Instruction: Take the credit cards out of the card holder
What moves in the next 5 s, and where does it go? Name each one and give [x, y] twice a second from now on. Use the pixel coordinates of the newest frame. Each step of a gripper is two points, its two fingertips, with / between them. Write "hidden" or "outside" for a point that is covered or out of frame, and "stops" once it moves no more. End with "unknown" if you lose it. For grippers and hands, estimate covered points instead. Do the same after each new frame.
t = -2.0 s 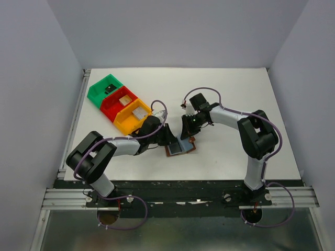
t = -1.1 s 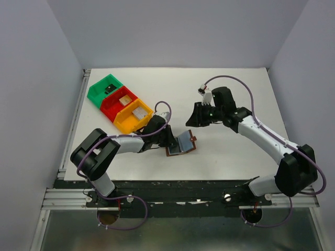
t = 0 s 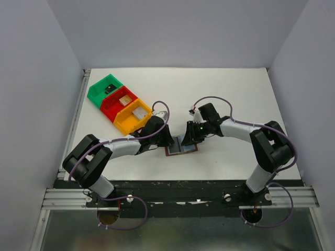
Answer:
robot's left gripper: [173, 142]/[174, 142] [171, 141]/[172, 141] [170, 142]/[171, 142] [168, 144]/[169, 144] [168, 144]/[169, 144] stops
robot's right gripper: [182, 144]/[185, 145] [182, 143]/[186, 143] [176, 142]/[180, 142] [176, 144]/[180, 144] [175, 144]/[180, 145] [175, 144]/[179, 145] [174, 144]/[178, 145] [173, 143]/[176, 145] [173, 144]/[176, 145] [175, 145]/[176, 145] [176, 146]/[176, 146]

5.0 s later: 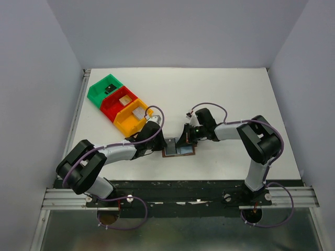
black credit card: [171, 146] [171, 147] [172, 147] [172, 147] [172, 146] [172, 145] [173, 145] [174, 144] [175, 145] [176, 146] [178, 146]
robot's right gripper: [176, 146]/[176, 146] [177, 147]/[177, 147] [176, 146]/[179, 147] [175, 145]/[179, 147] [175, 145]/[178, 146] [174, 142]/[176, 143] [173, 142]/[176, 144] [171, 142]/[174, 144] [169, 144]/[172, 145] [171, 146]/[174, 147] [175, 147]/[177, 147]

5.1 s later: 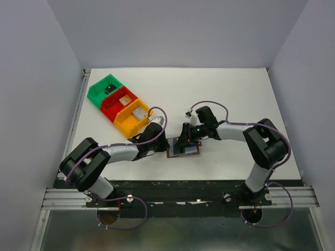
black credit card: [178, 146] [182, 144] [188, 141] [194, 138] [184, 142] [185, 148] [184, 132] [183, 115] [181, 99] [178, 92] [177, 94]
robot's left gripper: [170, 146]/[170, 146] [169, 146]/[169, 146] [167, 147]/[167, 147] [167, 138]/[178, 139] [169, 122]/[178, 130] [173, 133]/[174, 142] [178, 144]/[178, 147] [176, 136]/[176, 136] [179, 91]/[179, 91] [174, 85]/[174, 85] [173, 91]/[173, 91]
robot's right gripper: [175, 146]/[178, 147] [179, 145]/[180, 146] [186, 145]/[186, 145] [195, 140]/[195, 140] [185, 145]/[185, 145] [185, 150]/[185, 150] [183, 152]/[183, 152] [189, 142]/[194, 137] [204, 136]/[213, 134] [201, 136]/[209, 134] [200, 137]/[208, 135]

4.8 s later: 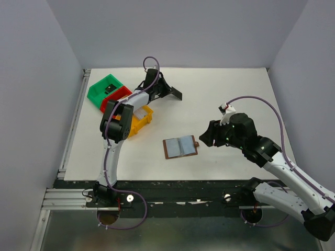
robot's left gripper: [173, 91]/[173, 91] [171, 92]/[174, 90] [162, 89]/[167, 85] [163, 93]/[174, 89] [161, 124]/[175, 118] [146, 133]/[160, 127] [152, 131]/[166, 128] [163, 134]/[174, 134] [176, 139]/[183, 139] [181, 140]/[189, 141] [182, 141]/[190, 142]
robot's right gripper: [200, 137]/[208, 135] [200, 137]/[208, 135] [200, 137]/[209, 135] [198, 141]/[210, 138] [193, 146]/[208, 143] [192, 143]/[204, 140] [198, 143]/[200, 142] [198, 136]/[198, 136] [196, 145]/[196, 145] stops

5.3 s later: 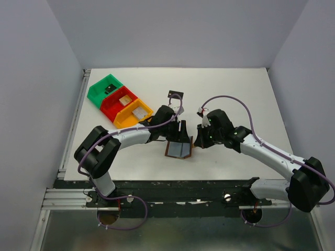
robot's left gripper: [182, 140]/[190, 141] [184, 141]/[190, 142] [182, 140]/[190, 141] [181, 141]/[189, 142] [181, 141]/[189, 142] [180, 143]/[187, 144] [168, 141]/[176, 141] [181, 135]/[189, 137] [182, 140]/[190, 142] stops

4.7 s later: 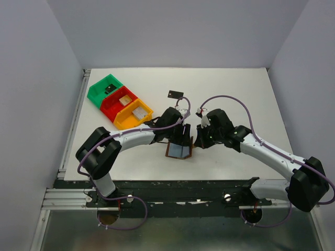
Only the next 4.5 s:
robot's left gripper: [184, 143]/[191, 145] [182, 143]/[189, 144] [176, 140]/[186, 143] [169, 137]/[182, 142] [182, 142]/[193, 147] [188, 143]/[198, 149] [193, 140]/[203, 147] [195, 141]/[206, 147] [182, 128]/[193, 132] [175, 139]/[175, 139]
robot's right gripper: [195, 144]/[195, 144] [195, 144]/[195, 144] [195, 144]/[195, 144] [195, 144]/[195, 144] [196, 144]/[196, 144] [202, 144]/[203, 144] [205, 142]/[212, 141] [211, 138]/[219, 138] [207, 139]/[211, 138] [181, 142]/[182, 142]

